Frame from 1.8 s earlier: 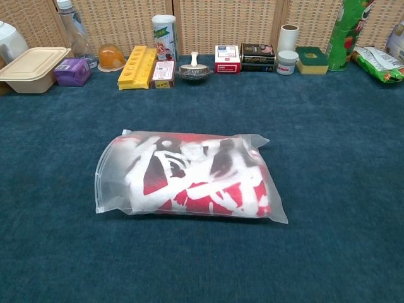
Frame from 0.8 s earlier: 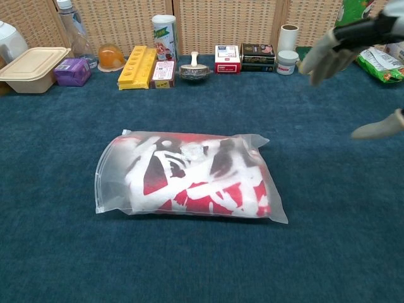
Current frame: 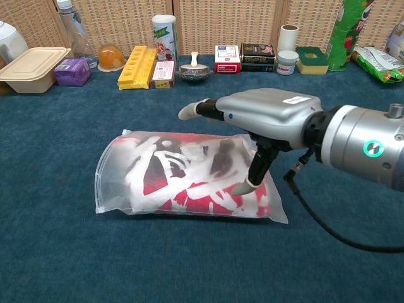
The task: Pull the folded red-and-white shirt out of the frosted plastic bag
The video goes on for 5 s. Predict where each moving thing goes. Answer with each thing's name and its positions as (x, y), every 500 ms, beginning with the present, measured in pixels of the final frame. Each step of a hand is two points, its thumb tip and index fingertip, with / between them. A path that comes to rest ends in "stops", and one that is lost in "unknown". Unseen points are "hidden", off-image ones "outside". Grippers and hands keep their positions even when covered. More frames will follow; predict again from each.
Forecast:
frosted plastic bag: (187, 175) (189, 173) (192, 169) (192, 169) (193, 170) (197, 169) (207, 153) (208, 151) (198, 152) (187, 151) (179, 145)
folded red-and-white shirt: (194, 175) (195, 172) (195, 168) (195, 168) (196, 169) (202, 169) (212, 153) (213, 151) (206, 153) (197, 151) (190, 146)
left robot hand: outside outside outside outside outside outside outside (6, 100)/(33, 57) (39, 105)/(64, 66) (82, 109)/(105, 76) (106, 105)/(129, 79)
right robot hand: (234, 192)/(180, 116) (238, 184)/(193, 118) (244, 160)/(192, 101) (223, 165)/(166, 115) (218, 179)/(172, 139) (210, 175)/(177, 139) (220, 161)/(197, 120) (223, 160)/(201, 115) (217, 161)/(194, 113) (210, 160)/(186, 110) (205, 155)/(183, 104)

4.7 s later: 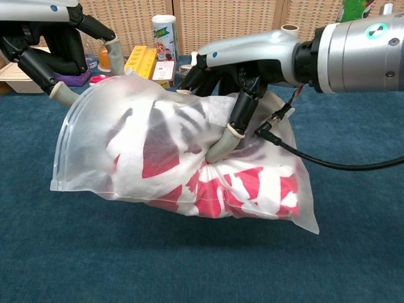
frosted plastic bag: (183, 149) (177, 142) (193, 129) (201, 128) (205, 150) (218, 163) (216, 166) (217, 167) (214, 165) (216, 167) (219, 169)
folded red-and-white shirt: (194, 150) (188, 143) (200, 130) (206, 128) (208, 150) (218, 162) (218, 165) (219, 166) (216, 164) (218, 166) (221, 168)
left robot hand: (97, 110)/(119, 78) (112, 102)/(135, 80) (118, 102)/(131, 83) (120, 100)/(126, 84) (124, 119)/(124, 101) (141, 138)/(139, 125) (150, 131)/(151, 121) (151, 131)/(151, 120) (148, 128)/(149, 118) (151, 130)/(152, 120) (154, 133)/(154, 123)
right robot hand: (208, 159)/(184, 108) (203, 153)/(182, 101) (216, 136)/(201, 88) (225, 132)/(214, 87) (228, 153)/(218, 112) (247, 156)/(220, 108) (276, 133)/(243, 79) (330, 149)/(291, 114) (350, 175)/(308, 146) (329, 207)/(287, 188) (322, 212)/(281, 198)

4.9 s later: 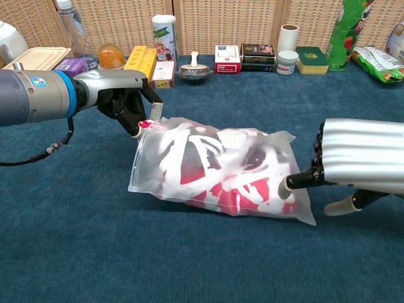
frosted plastic bag: (219, 169) (220, 170) (218, 171) (218, 170) (225, 166) (246, 155) (281, 141) (311, 135) (311, 134) (306, 133) (306, 133)
folded red-and-white shirt: (221, 167) (222, 169) (220, 170) (219, 169) (211, 163) (192, 150) (163, 140) (140, 130) stops
left robot hand: (154, 133)/(154, 122) (155, 135)/(154, 126) (155, 137)/(154, 127) (151, 134)/(150, 123) (141, 127)/(137, 114) (122, 114)/(116, 99) (90, 101)/(84, 86) (75, 90)/(69, 75) (45, 53)/(34, 37) (17, 17)/(3, 0) outside
right robot hand: (326, 211)/(283, 197) (309, 215)/(271, 205) (295, 214)/(277, 207) (291, 213)/(284, 208) (304, 209)/(299, 204) (329, 197)/(324, 192) (365, 183)/(360, 178) (395, 160)/(390, 156) (399, 113)/(377, 101) (398, 71)/(358, 51) outside

